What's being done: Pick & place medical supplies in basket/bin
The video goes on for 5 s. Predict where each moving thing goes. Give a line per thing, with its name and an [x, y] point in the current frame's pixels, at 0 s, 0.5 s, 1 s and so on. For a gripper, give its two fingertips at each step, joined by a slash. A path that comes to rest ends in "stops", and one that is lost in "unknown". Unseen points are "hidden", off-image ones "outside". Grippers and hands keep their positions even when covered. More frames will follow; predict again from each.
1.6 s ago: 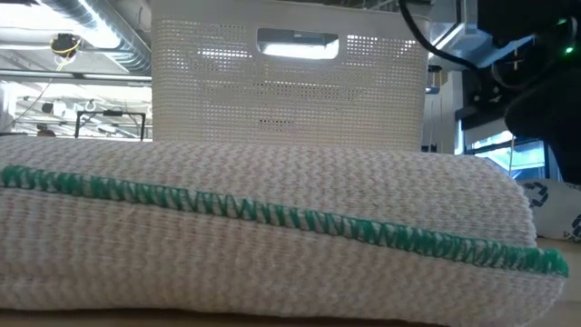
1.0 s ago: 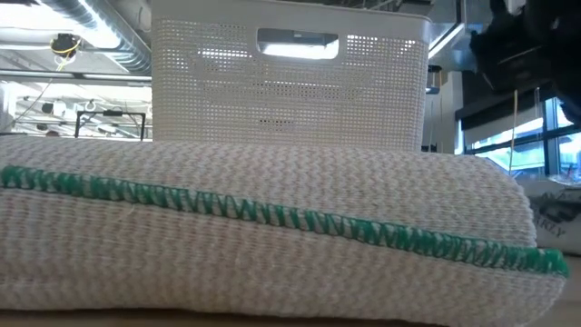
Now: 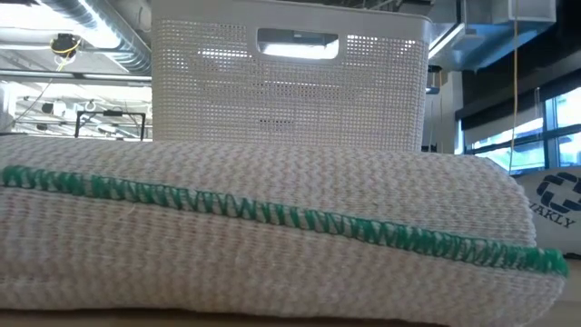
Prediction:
white packet with blue logo: [552, 213] [552, 213] [552, 213] [552, 213] [552, 213] [552, 213] [552, 213] hidden hidden hidden [527, 104]
left gripper: outside outside outside outside [560, 77]/[527, 62] [570, 166]/[533, 157] [574, 229]/[536, 221] [574, 248]/[536, 239] [574, 248]/[537, 240] [568, 198]/[533, 192] [552, 75]/[516, 74]

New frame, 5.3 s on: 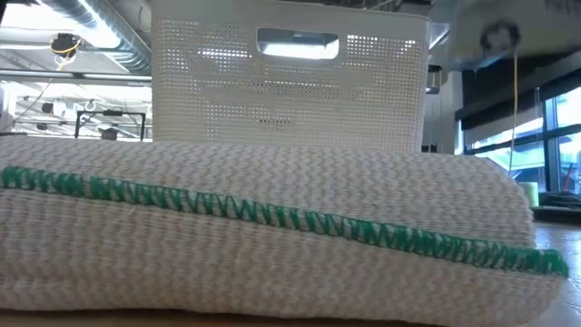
right gripper: outside outside outside outside [329, 53]/[347, 53] [304, 70]/[327, 70] [286, 98]/[313, 98] [286, 112]/[313, 112] [285, 106]/[313, 106] [284, 93]/[313, 93] [283, 80]/[313, 80]

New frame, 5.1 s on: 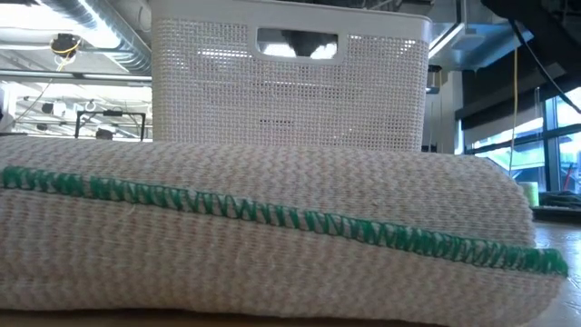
beige bandage roll with green stitching: [271, 229] [271, 229] [271, 229] [271, 229] [271, 229] [265, 213] hidden hidden hidden [271, 31] [271, 32]
left gripper: outside outside outside outside [305, 100]/[325, 44] [252, 165]/[284, 145] outside outside outside outside outside
right gripper: [296, 60]/[307, 60] outside outside outside outside outside outside outside outside [432, 18]/[430, 4] [404, 25]/[399, 9]

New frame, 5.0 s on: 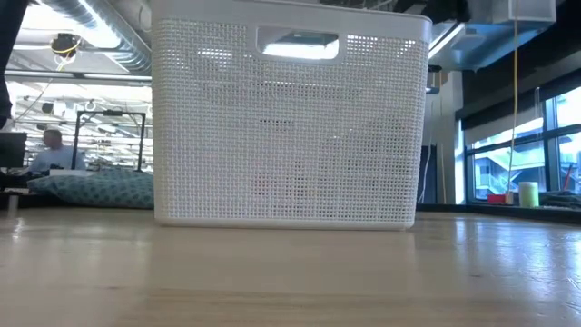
beige bandage roll with green stitching: [271, 32] [287, 51] [294, 73] hidden hidden hidden hidden hidden hidden hidden hidden
white plastic mesh basket: [289, 114] [289, 114] [289, 114] [289, 114] [287, 114] [277, 114] stops
left gripper: outside [272, 38]/[290, 36] [283, 65]/[300, 60] [288, 86]/[304, 81] [274, 98]/[294, 94] [259, 114]/[286, 109] [241, 111]/[286, 107] outside outside [168, 44]/[163, 27] [162, 62]/[159, 47]
right gripper: [404, 25]/[399, 9] [404, 41]/[398, 18] [407, 47]/[399, 24] [407, 51]/[400, 26] [409, 53]/[401, 27] [409, 53]/[401, 27] [408, 53]/[401, 27] [406, 51]/[401, 25] [418, 41]/[420, 16] [430, 32]/[439, 6] [442, 36]/[456, 7]

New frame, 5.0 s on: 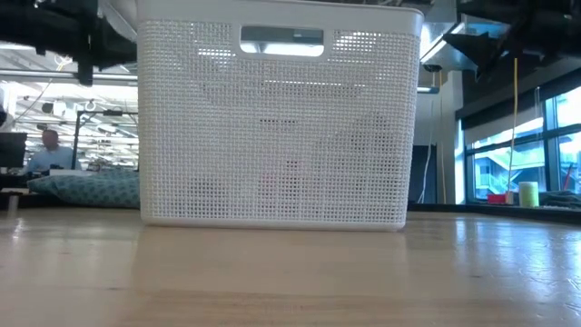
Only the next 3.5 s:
left gripper: [162, 62]/[159, 47] [168, 100]/[165, 86] stops
right gripper: [442, 36]/[456, 7] [449, 48]/[465, 20] [442, 76]/[452, 53] [441, 96]/[450, 73] [440, 104]/[448, 82] stops

